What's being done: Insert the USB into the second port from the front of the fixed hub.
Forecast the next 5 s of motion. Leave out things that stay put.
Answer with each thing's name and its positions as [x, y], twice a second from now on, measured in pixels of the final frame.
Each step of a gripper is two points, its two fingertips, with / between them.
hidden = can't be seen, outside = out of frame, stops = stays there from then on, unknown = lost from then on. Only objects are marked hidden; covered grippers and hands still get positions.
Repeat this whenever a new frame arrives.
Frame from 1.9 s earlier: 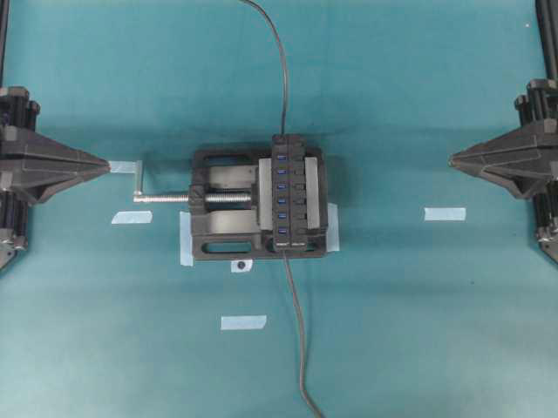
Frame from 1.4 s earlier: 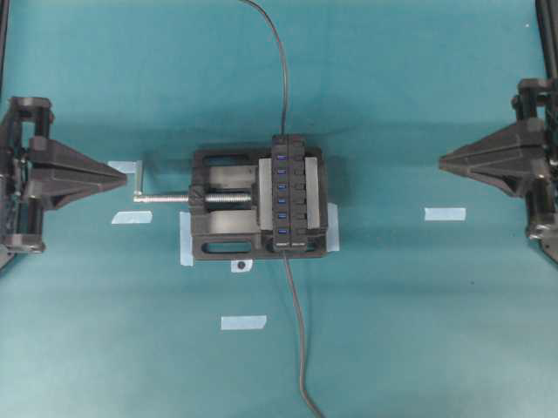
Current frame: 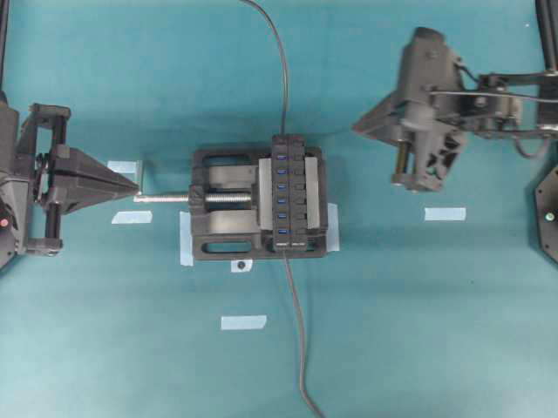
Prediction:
robot's right gripper: [354, 128]/[354, 128] [322, 128]/[322, 127] [304, 135]/[304, 134] [293, 136]/[293, 136] [290, 136]/[291, 134] [285, 161]/[292, 109] [277, 161]/[284, 111] [273, 159]/[280, 111] [273, 141]/[275, 126] [272, 138]/[273, 132] [272, 129]/[273, 123]

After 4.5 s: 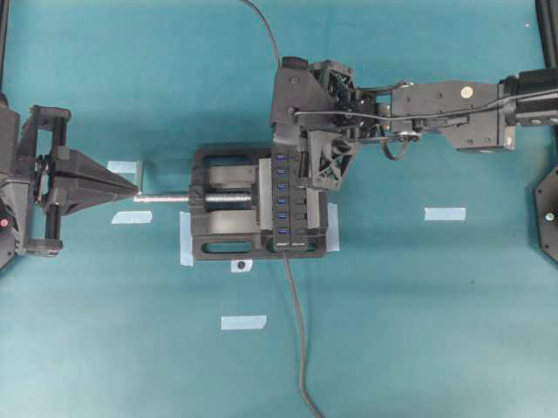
black USB plug with cable: hidden hidden [287, 120] [284, 139] [281, 162] [280, 186] [278, 190] hidden hidden hidden hidden
robot's right gripper: [272, 138]/[273, 132] [272, 129]/[273, 123] [280, 125]/[281, 119] [278, 139]/[279, 133] [275, 167]/[276, 161] [270, 192]/[270, 186] [270, 200]/[270, 194] [274, 206]/[274, 201] [274, 214]/[274, 208] [277, 212]/[277, 207] [276, 210]/[276, 204]

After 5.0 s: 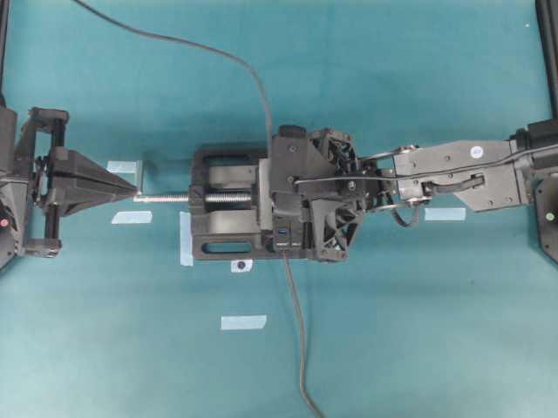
robot's right gripper: [276, 209]/[276, 204] [272, 210]/[273, 205] [266, 210]/[267, 205] [271, 210]/[271, 204] [278, 212]/[279, 207] [279, 212]/[279, 207] [278, 215]/[279, 210] [277, 216]/[277, 210] [273, 237]/[276, 193] [273, 241]/[277, 190] [278, 238]/[283, 187]

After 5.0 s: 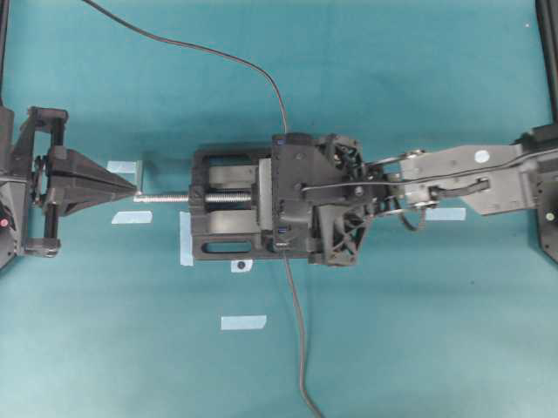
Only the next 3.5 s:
robot's right gripper: [279, 238]/[283, 187] [294, 234]/[297, 181] stops

